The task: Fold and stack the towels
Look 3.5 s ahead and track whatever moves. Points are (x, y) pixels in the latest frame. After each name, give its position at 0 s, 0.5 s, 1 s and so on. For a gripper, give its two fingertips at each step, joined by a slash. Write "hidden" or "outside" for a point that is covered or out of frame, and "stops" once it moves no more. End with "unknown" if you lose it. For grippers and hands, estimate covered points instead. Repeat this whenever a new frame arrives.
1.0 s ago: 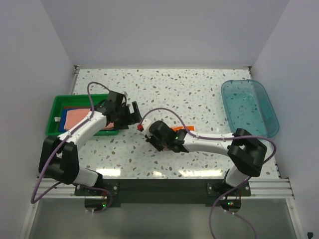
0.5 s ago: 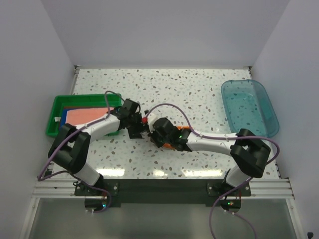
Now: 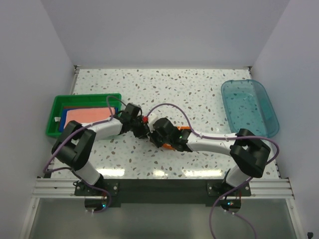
orange floral towel: (171, 138) (144, 124) (120, 119) (96, 119) (91, 119) stops
robot's left gripper: (151, 136)/(153, 135) (139, 119)/(139, 119) (95, 109)/(95, 109) (81, 108)/(81, 108) (60, 114)/(76, 116) (60, 101)/(82, 94) (29, 147)/(51, 135) (25, 160)/(46, 146)
robot's right gripper: (151, 140)/(151, 140) (149, 147)/(160, 135) (161, 148)/(173, 135) (165, 151)/(176, 137) (169, 149)/(181, 136) (209, 115)/(231, 114) (241, 119)/(264, 121) (240, 121)/(263, 122)

